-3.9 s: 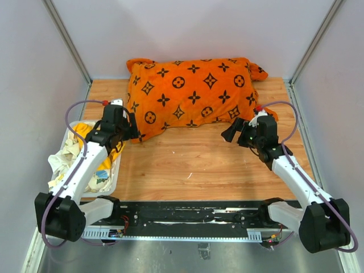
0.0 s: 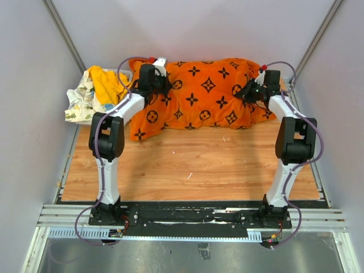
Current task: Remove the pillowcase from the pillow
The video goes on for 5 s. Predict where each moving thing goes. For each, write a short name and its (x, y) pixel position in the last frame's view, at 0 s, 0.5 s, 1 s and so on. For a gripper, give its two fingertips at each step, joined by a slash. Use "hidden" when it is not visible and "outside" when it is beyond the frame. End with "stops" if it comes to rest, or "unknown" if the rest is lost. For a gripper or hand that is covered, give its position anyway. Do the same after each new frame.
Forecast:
orange patterned pillowcase: (199, 96) (197, 105) (189, 122) (188, 126) (188, 126) (189, 125) (189, 126) (190, 128) (186, 129) (176, 127) (169, 125)
robot's left gripper: (172, 87)/(172, 87) (170, 77)/(170, 77) (149, 66)/(168, 70) (144, 98)/(163, 100) (143, 101)/(162, 103) (147, 106)/(158, 106) (155, 105)/(155, 105) (161, 93)/(161, 93) (155, 64)/(155, 64) (130, 23)/(138, 24) (169, 101)/(185, 112)
robot's right gripper: (234, 96)/(235, 97) (245, 99)/(246, 100) (250, 97)/(268, 102) (242, 111)/(256, 120) (231, 111)/(242, 118) (226, 111)/(228, 112) (229, 111)/(229, 111) (242, 108)/(243, 108) (233, 112)/(233, 112) (191, 124)/(192, 124) (205, 115)/(221, 113)

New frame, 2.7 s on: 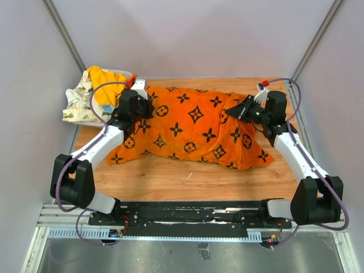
orange patterned pillowcase: (189, 125) (190, 127) (190, 129) (183, 128) (172, 126) (169, 125) (169, 125) (169, 124) (168, 123) (166, 123) (169, 124)
robot's left gripper: (154, 107)/(154, 107) (159, 99)/(159, 99) (156, 91)/(156, 91) (151, 32)/(151, 32) (144, 61)/(164, 66) (177, 100)/(194, 114) (202, 116)/(218, 131) (197, 112)/(206, 119) (181, 110)/(192, 117) (177, 112)/(188, 117) (178, 113)/(189, 119)
robot's right gripper: (226, 111)/(226, 112) (237, 108)/(238, 108) (241, 110)/(242, 110) (219, 112)/(219, 112) (184, 123)/(195, 121) (229, 109)/(246, 110) (238, 125)/(255, 129) (236, 127)/(252, 131) (210, 142)/(228, 140) (206, 140)/(214, 138) (229, 150)/(237, 151)

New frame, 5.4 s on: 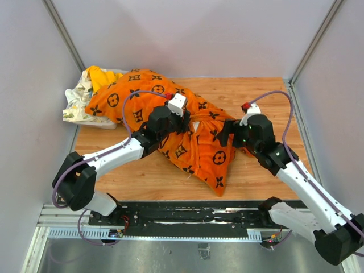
robot's left gripper: (179, 113)/(190, 118) (180, 113)/(191, 119) (188, 114)/(199, 120) (200, 119)/(212, 128) (205, 121)/(217, 130) (200, 121)/(212, 129) (185, 120)/(197, 126) (187, 120)/(199, 125) (185, 120)/(197, 125) (181, 120)/(195, 126) (210, 121)/(222, 137)
robot's right gripper: (219, 135)/(237, 133) (205, 136)/(223, 133) (235, 149)/(252, 154) (232, 134)/(251, 138) (220, 132)/(237, 134) (238, 151)/(245, 154) (232, 157)/(246, 163) (232, 132)/(249, 135) (232, 143)/(246, 148) (239, 147)/(248, 152) (238, 145)/(246, 150)

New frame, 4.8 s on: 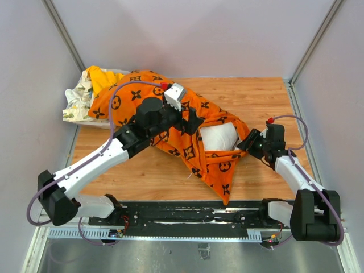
orange patterned pillowcase: (172, 125) (172, 125) (172, 125) (172, 125) (167, 121) (161, 115) (160, 115) (158, 117) (158, 119) (161, 116) (164, 114)
white pillow: (170, 119) (170, 119) (170, 119) (170, 119) (166, 115) (159, 109) (158, 109) (157, 108) (156, 107) (158, 104) (160, 104)
robot's left gripper: (187, 109)/(204, 120) (226, 145)/(237, 159) (209, 128)/(227, 137) (210, 137)/(212, 139) (198, 126)/(198, 127) (191, 120)/(192, 121) (192, 121)/(192, 121) (189, 122)/(189, 122) (183, 115)/(183, 115) (184, 103)/(185, 103) (187, 99)/(188, 99)
robot's right gripper: (238, 146)/(246, 150) (239, 143)/(247, 148) (238, 143)/(246, 148) (238, 144)/(246, 148) (221, 147)/(235, 151) (217, 142)/(234, 141) (196, 151)/(211, 142) (188, 157)/(189, 157) (173, 183)/(174, 181) (181, 186)/(192, 167) (184, 155)/(198, 138)

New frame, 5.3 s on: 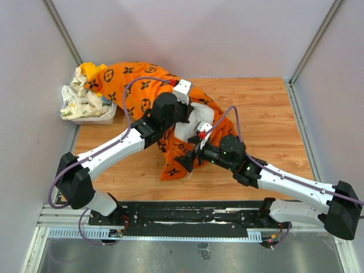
orange patterned pillowcase: (165, 114) (167, 116) (169, 117) (168, 118) (167, 119) (164, 123) (164, 126) (165, 125) (165, 125) (165, 123) (165, 119)
white pillow: (161, 105) (164, 107) (166, 109) (165, 112) (164, 115) (163, 120) (164, 123) (165, 122) (165, 123) (166, 120) (167, 115)
robot's left gripper: (192, 106)/(192, 106) (195, 112)/(196, 113) (197, 100)/(198, 101) (190, 93)/(191, 93) (187, 94)/(188, 94) (185, 123)/(185, 124) (186, 127)/(186, 128) (181, 126)/(182, 126) (177, 128)/(177, 129) (180, 114)/(180, 115) (176, 107)/(177, 108)
robot's right gripper: (174, 158)/(187, 140) (178, 165)/(189, 147) (178, 158)/(184, 148) (165, 161)/(166, 160) (168, 172)/(172, 166) (184, 174)/(192, 155) (194, 160)/(209, 147) (204, 141)/(222, 135) (215, 135)/(228, 134) (216, 133)/(226, 129) (213, 135)/(218, 134)

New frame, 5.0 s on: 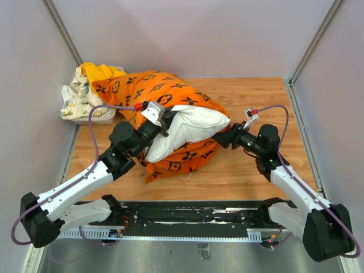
orange patterned pillowcase: (165, 119) (163, 120) (164, 120) (164, 124) (160, 130) (160, 132) (160, 132) (160, 133) (161, 133) (165, 137) (165, 132)
white pillow: (167, 115) (166, 118) (165, 119) (166, 123) (165, 132) (165, 134) (165, 135) (165, 135) (167, 136) (180, 142) (182, 138)
robot's left gripper: (176, 107)/(177, 108) (171, 111)/(172, 111) (171, 117)/(171, 118) (176, 123)/(177, 124) (184, 142)/(184, 143) (182, 147)/(183, 148) (182, 149)/(182, 150) (182, 150)/(182, 151) (185, 152)/(185, 152) (201, 162)/(201, 163) (203, 146)/(203, 147)
robot's right gripper: (213, 135)/(218, 134) (214, 136)/(214, 136) (207, 134)/(214, 136) (235, 116)/(248, 113) (188, 138)/(193, 122) (184, 144)/(187, 132) (186, 142)/(187, 134) (188, 139)/(189, 132) (184, 133)/(184, 133) (183, 116)/(183, 116) (196, 110)/(210, 104)

